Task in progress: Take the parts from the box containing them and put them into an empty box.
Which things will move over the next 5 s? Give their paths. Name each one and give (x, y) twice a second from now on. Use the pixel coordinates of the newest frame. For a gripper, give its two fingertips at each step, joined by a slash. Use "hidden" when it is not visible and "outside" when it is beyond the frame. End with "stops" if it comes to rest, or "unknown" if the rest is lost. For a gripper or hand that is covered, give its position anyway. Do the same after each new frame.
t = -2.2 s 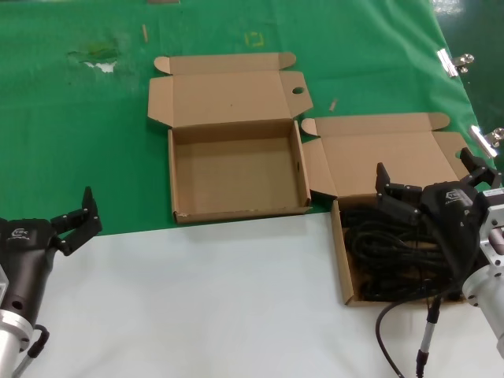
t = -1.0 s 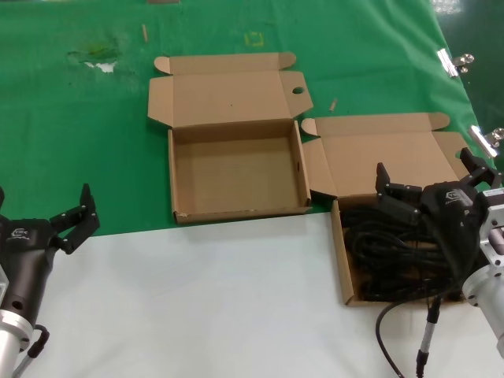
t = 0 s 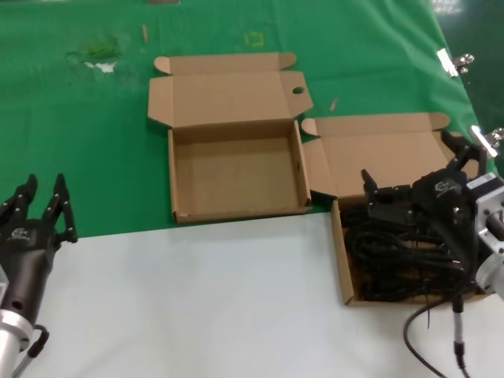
bundled black power cable: (403, 249) (403, 249) (403, 249) (403, 249) (403, 249) (404, 247) (405, 244) (406, 240) (377, 194) (312, 162) (251, 156)
robot's left gripper: (30, 177)/(62, 177) (41, 175)/(51, 175) stops
robot's right gripper: (364, 172)/(440, 134) (354, 224)/(397, 152) (405, 282)/(417, 205) (426, 283)/(434, 208) (427, 287)/(433, 224) (420, 274)/(424, 237) (418, 262)/(419, 248) (413, 248)/(414, 240) (383, 198)/(384, 191) (309, 163)/(310, 156) (251, 163)/(252, 156)

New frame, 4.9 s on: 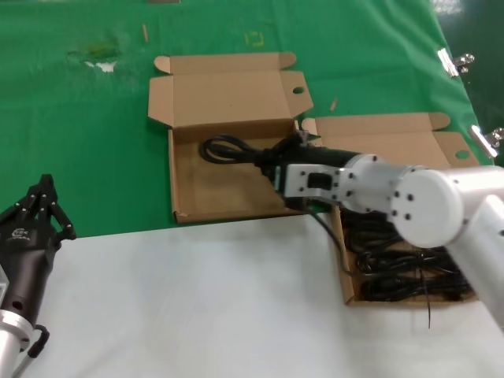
bundled black power cable: (256, 157) (236, 154) (240, 156) (241, 163) stops
robot's left gripper: (44, 175)/(49, 175) (44, 175)/(49, 175) (44, 175)/(49, 175) (44, 175)/(49, 175) (44, 175)/(49, 175) (43, 175)/(50, 175) (37, 175)/(55, 175) (19, 179)/(71, 179) (4, 184)/(81, 184) outside/(87, 187) outside/(87, 188)
robot's right gripper: (259, 164)/(259, 157) (236, 161)/(237, 154) (245, 161)/(245, 153) (247, 162)/(248, 147) (267, 158)/(278, 119) (282, 158)/(306, 96) (280, 162)/(317, 96) (287, 160)/(340, 101) (306, 157)/(372, 110) (335, 158)/(411, 125) (371, 164)/(451, 147)

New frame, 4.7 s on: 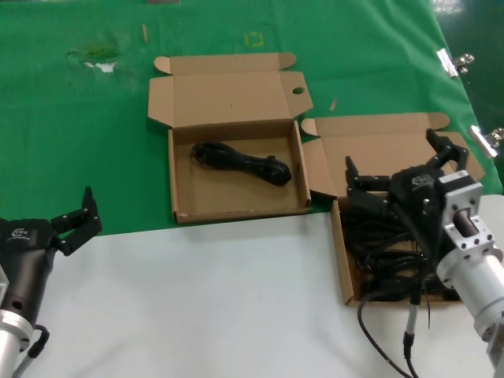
robot's right gripper: (349, 159)/(427, 133) (377, 165)/(457, 151) stops

